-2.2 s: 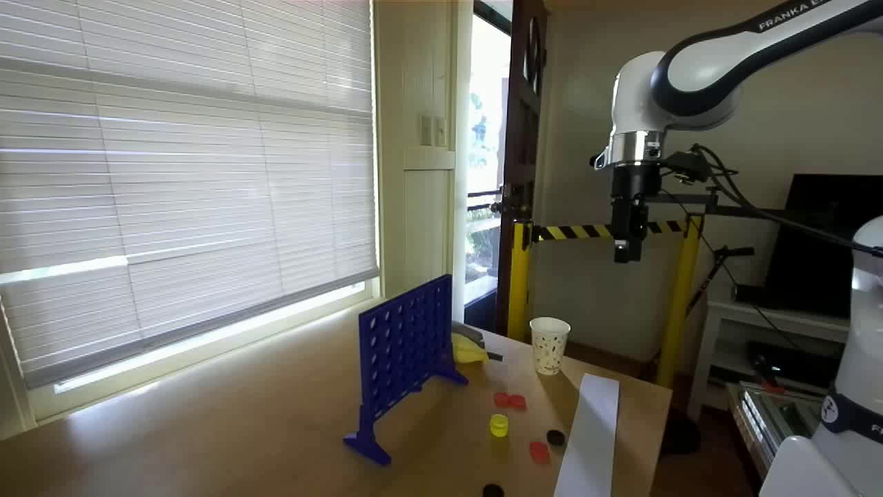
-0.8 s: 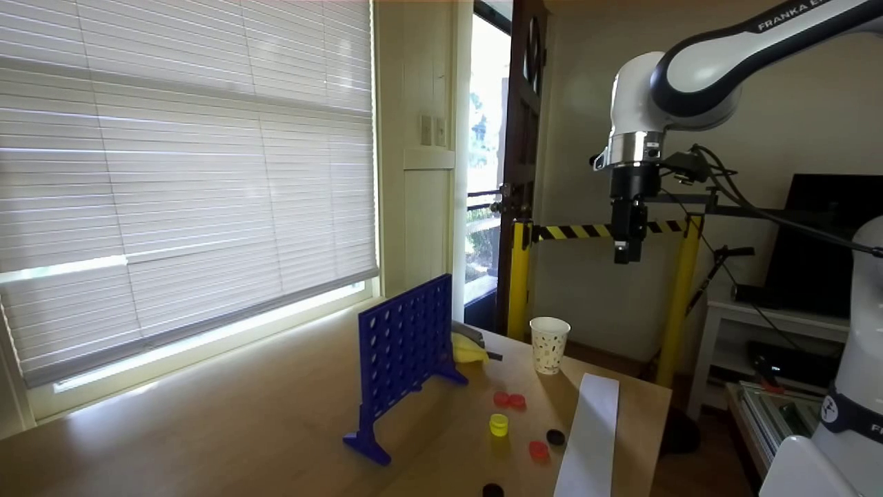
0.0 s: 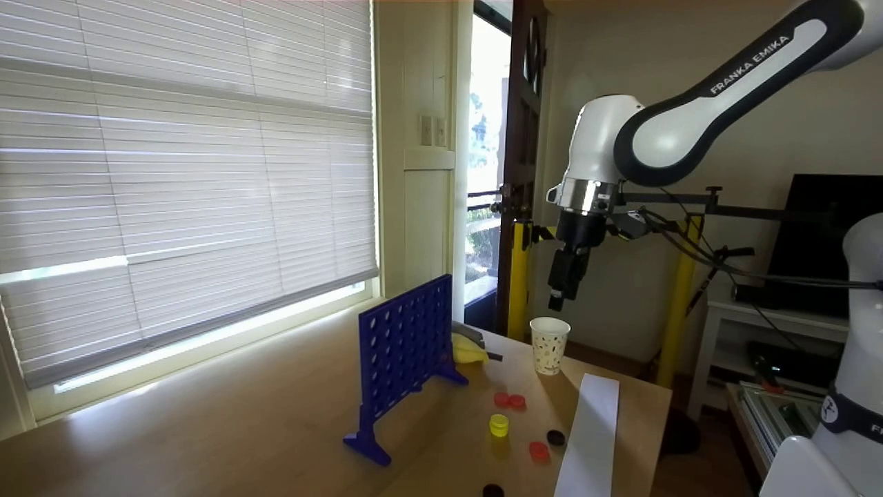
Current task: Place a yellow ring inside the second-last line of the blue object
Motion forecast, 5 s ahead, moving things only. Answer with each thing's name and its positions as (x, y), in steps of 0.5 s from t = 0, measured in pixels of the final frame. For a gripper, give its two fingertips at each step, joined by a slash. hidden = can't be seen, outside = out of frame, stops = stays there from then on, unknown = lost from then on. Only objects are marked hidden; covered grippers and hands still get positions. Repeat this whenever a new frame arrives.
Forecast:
gripper: (568, 298)/(554, 308) (550, 338)/(532, 350) (544, 367)/(526, 382) (542, 373)/(523, 390) (526, 386)/(507, 404) (515, 397)/(496, 414) (511, 401)/(493, 417) (509, 408)/(494, 421) (508, 412)/(496, 422) stops

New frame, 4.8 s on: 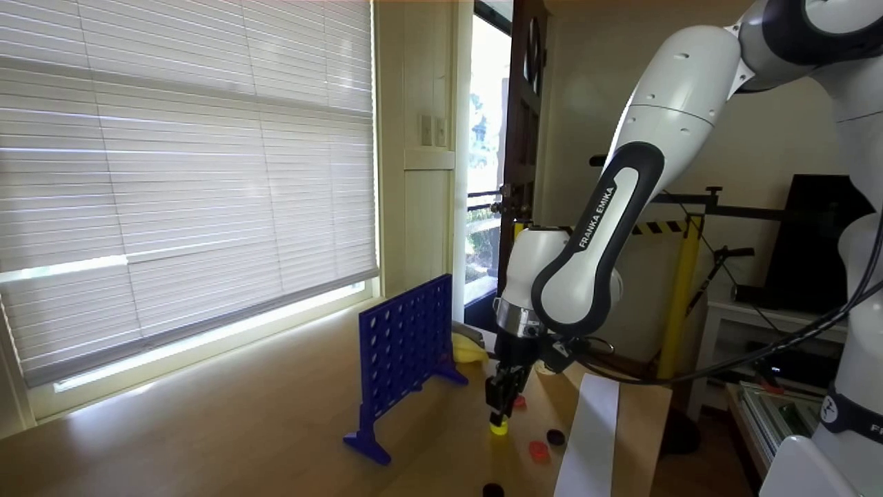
yellow ring: (498, 420) (490, 399) (481, 341) (472, 281) (465, 238) (463, 247) (461, 250) (460, 253) (462, 262) (458, 266) (449, 267)
gripper: (504, 414)/(496, 421) (495, 395)/(486, 401) (482, 346)/(474, 350) (466, 263)/(457, 263) (467, 244)/(459, 244) (466, 253)/(458, 253) (465, 253)/(458, 254) (464, 251)/(456, 252) (466, 263)/(459, 265) (462, 269)/(455, 270) (453, 267)/(446, 269)

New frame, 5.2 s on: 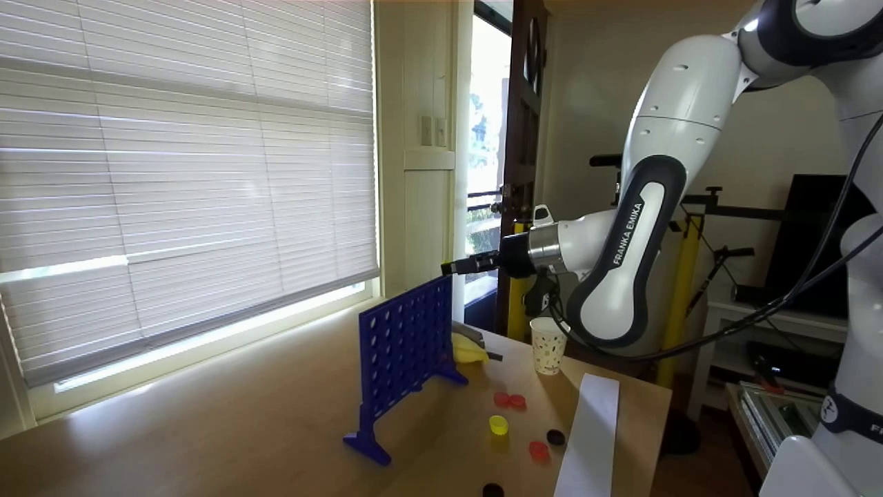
yellow ring: (446, 268) (443, 269) (442, 270) (441, 271) (441, 272) (438, 273) (434, 270) (432, 271) (432, 275) (433, 312) (435, 361)
gripper: (450, 268)/(443, 270) (447, 270)/(440, 272) (446, 270)/(439, 273) (446, 271)/(438, 273) (445, 273)/(437, 275) (442, 275)/(435, 278) (437, 268)/(430, 271) (437, 272)/(429, 275) (436, 275)/(428, 278) (437, 274)/(427, 280) (441, 259)/(422, 268)

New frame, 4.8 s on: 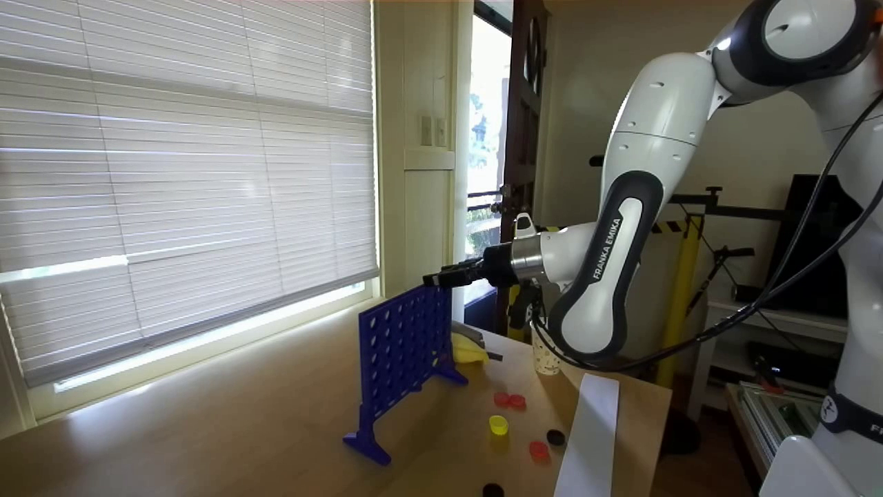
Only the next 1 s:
gripper: (441, 273)/(425, 281) (445, 231)/(425, 236) (478, 247)/(460, 250)

